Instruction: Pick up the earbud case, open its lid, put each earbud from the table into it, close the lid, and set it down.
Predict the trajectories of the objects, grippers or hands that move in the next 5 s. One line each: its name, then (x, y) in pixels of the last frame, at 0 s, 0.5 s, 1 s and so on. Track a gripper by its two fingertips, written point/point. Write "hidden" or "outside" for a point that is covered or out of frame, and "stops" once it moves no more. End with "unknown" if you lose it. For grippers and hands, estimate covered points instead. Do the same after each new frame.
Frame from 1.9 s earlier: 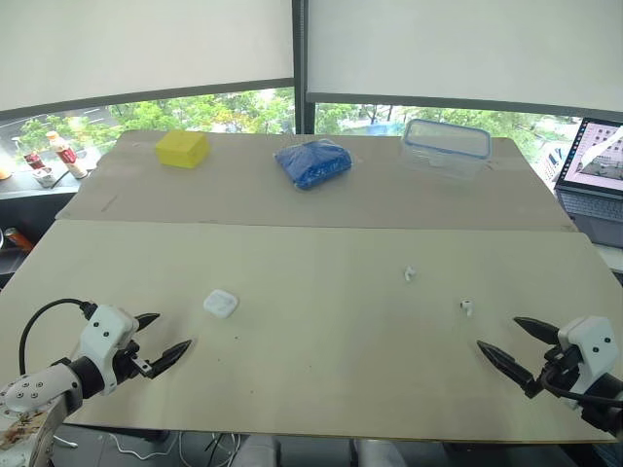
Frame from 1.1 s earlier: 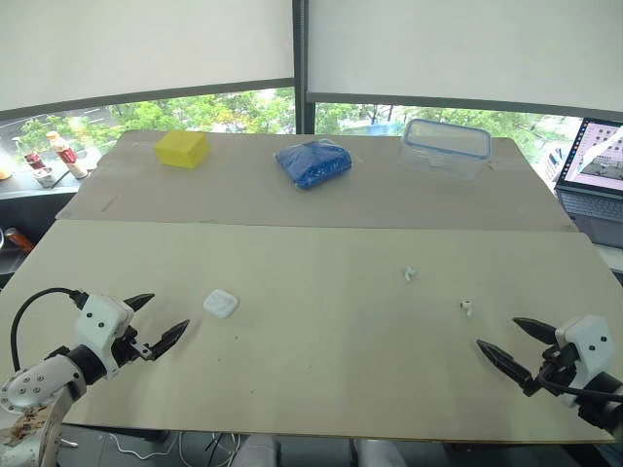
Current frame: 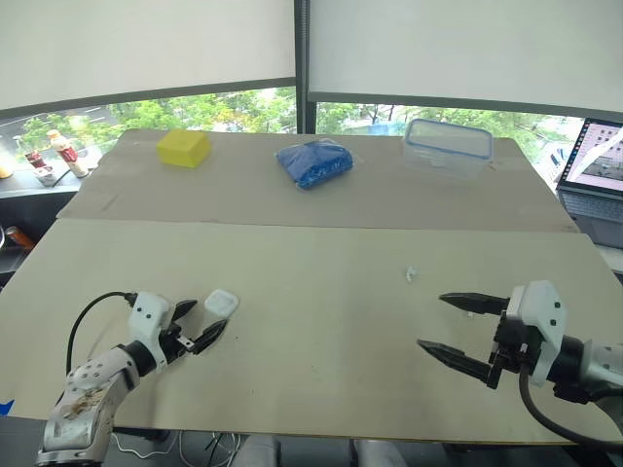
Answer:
white earbud charging case: (221, 304) (225, 303) (232, 303) (311, 305) (374, 305) (374, 302) (389, 318) (386, 324) (381, 323) (370, 322) (369, 323)
left gripper: (198, 301)/(229, 319) (211, 293)/(240, 309) (222, 296)/(243, 311) (307, 291)/(316, 321) (376, 287)/(374, 328) (374, 283)/(375, 326) (352, 296)/(357, 343) (367, 296)/(373, 339) (373, 312)/(377, 332) (364, 317)/(368, 331) (364, 318)/(368, 332)
right gripper: (438, 297)/(417, 341) (409, 297)/(397, 347) (410, 307)/(399, 357) (388, 307)/(373, 342) (370, 308)/(352, 328) (370, 306)/(358, 317) (389, 315)/(379, 332) (388, 317)/(381, 336) (384, 316)/(377, 336) (398, 301)/(394, 343) (388, 282)/(379, 330)

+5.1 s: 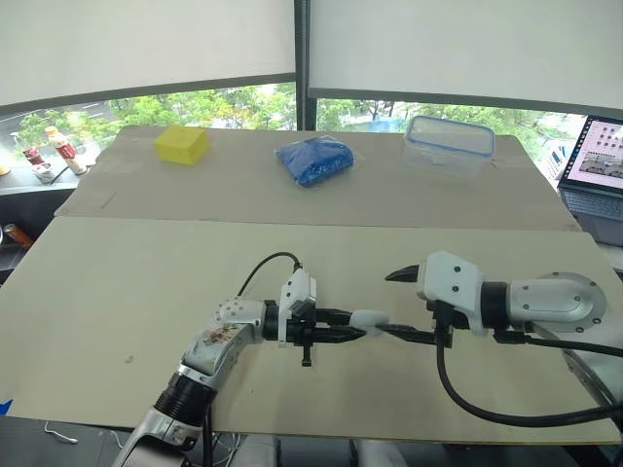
white earbud charging case: (369, 323) (370, 325) (371, 327) (330, 298) (298, 275) (303, 278) (306, 281) (306, 285) (306, 288) (305, 298) (304, 308)
white earbud: hidden hidden (410, 274) (410, 274) (410, 274) (410, 274) (410, 274) hidden hidden (451, 363) (464, 380)
left gripper: (364, 318)/(368, 333) (365, 323)/(368, 337) (365, 327)/(368, 341) (326, 300)/(330, 312) (295, 280)/(301, 290) (299, 282)/(305, 293) (302, 285)/(308, 296) (302, 289)/(308, 300) (303, 292)/(308, 303) (301, 303)/(306, 313) (300, 312)/(305, 323)
right gripper: (385, 278)/(375, 326) (385, 273)/(374, 319) (386, 268)/(373, 312) (477, 316)/(446, 346) (536, 345)/(491, 362) (464, 298)/(428, 306) (418, 272)/(390, 275) (411, 278)/(390, 281) (404, 284)/(391, 287) (427, 327)/(423, 337) (456, 373)/(458, 387)

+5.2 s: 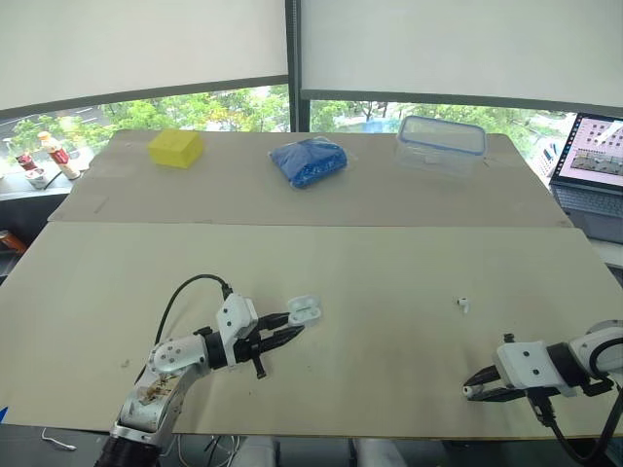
white earbud charging case: (305, 310) (305, 310) (305, 312) (307, 313) (311, 309) (321, 287) (331, 267) (338, 257) (338, 256) (329, 259) (319, 262)
white earbud: (472, 391) (476, 395) (477, 396) hidden hidden hidden (350, 259) hidden hidden hidden (324, 265)
left gripper: (300, 315)/(306, 326) (300, 315)/(306, 326) (301, 317)/(306, 327) (302, 318)/(308, 329) (305, 314)/(311, 325) (316, 292)/(323, 302) (326, 272)/(334, 281) (335, 261)/(344, 270) (334, 260)/(342, 270) (325, 263)/(332, 273) (315, 267)/(322, 276)
right gripper: (463, 385)/(467, 399) (463, 372)/(473, 407) (463, 366)/(476, 406) (464, 378)/(474, 405) (454, 377)/(458, 390) (399, 307)/(396, 317) (350, 248)/(342, 254) (331, 238)/(324, 241) (348, 250)/(338, 253) (422, 278)/(402, 283) (496, 306)/(465, 312)

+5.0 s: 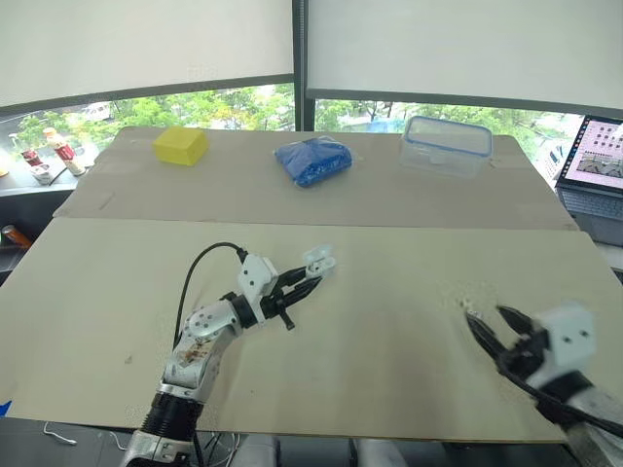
white earbud charging case: (319, 262) (316, 268) (320, 270) (324, 273) (326, 274) (326, 279) (326, 288) (325, 296) (326, 302) (329, 302) (334, 304)
white earbud: (324, 265) (321, 270) (326, 272) (330, 275) (331, 276) (332, 281) (332, 290) (332, 299) (332, 305) (336, 305) (341, 306)
white earbud: (466, 307) (466, 307) (466, 307) (467, 307) (463, 312) (459, 328) (469, 353) (480, 378) (485, 393) stops
left gripper: (315, 267)/(322, 276) (312, 273)/(320, 283) (315, 275)/(323, 285) (319, 278)/(326, 287) (321, 279)/(328, 288) (321, 283)/(329, 293) (321, 292)/(329, 302) (320, 301)/(328, 312) (321, 306)/(328, 318) (324, 307)/(331, 319) (328, 308)/(336, 320)
right gripper: (496, 306)/(465, 312) (531, 347)/(493, 353) (511, 315)/(466, 325) (492, 300)/(457, 303) (467, 306)/(448, 307) (457, 322)/(447, 327) (464, 347)/(459, 355) (470, 372)/(470, 383) (472, 384)/(478, 403) (474, 376)/(483, 408) (484, 371)/(489, 408)

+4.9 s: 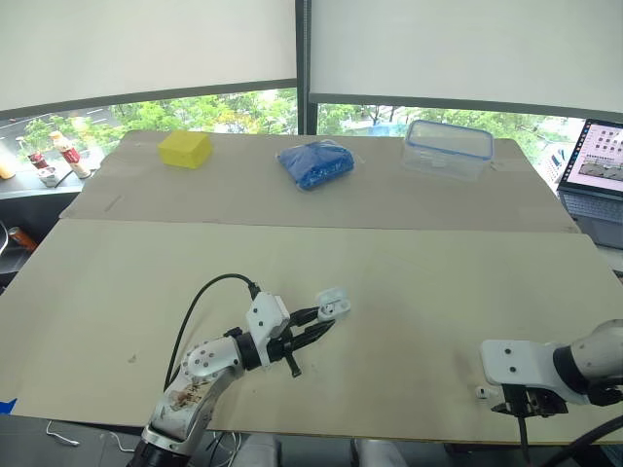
white earbud charging case: (334, 304) (333, 304) (334, 305) (337, 299) (341, 291) (348, 284) (354, 277) (357, 276) (359, 278) (367, 285) (388, 306)
white earbud: (341, 306) (340, 306) (341, 306) (343, 301) hidden hidden hidden hidden hidden (375, 287) (400, 307)
white earbud: (484, 392) (484, 392) (484, 392) (455, 354) (423, 316) (399, 296) (375, 275) (364, 269) (360, 277) (362, 290) (386, 308)
left gripper: (328, 308)/(336, 320) (327, 308)/(335, 320) (329, 309)/(336, 320) (332, 304)/(339, 315) (337, 295)/(344, 307) (343, 288)/(351, 299) (349, 281)/(357, 292) (352, 280)/(359, 291) (354, 283)/(360, 294) (361, 289)/(367, 301) (381, 305)/(385, 319)
right gripper: (486, 370)/(491, 410) (478, 376)/(481, 403) (477, 382)/(478, 401) (452, 347)/(451, 361) (423, 308)/(419, 321) (400, 287)/(394, 298) (377, 266)/(368, 275) (367, 260)/(358, 270) (395, 255)/(382, 268) (423, 253)/(408, 267) (388, 287)/(386, 291)

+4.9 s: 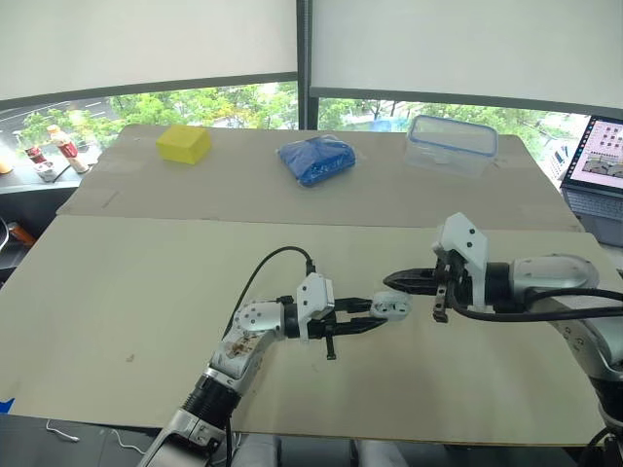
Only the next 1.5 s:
white earbud charging case: (391, 306) (375, 309) (368, 310) (362, 310)
left gripper: (384, 305)/(388, 319) (369, 307)/(374, 318) (341, 298)/(348, 320) (312, 288)/(321, 322)
right gripper: (385, 278)/(383, 282) (400, 323)/(398, 327) (411, 322)/(407, 332) (422, 320)/(416, 338)

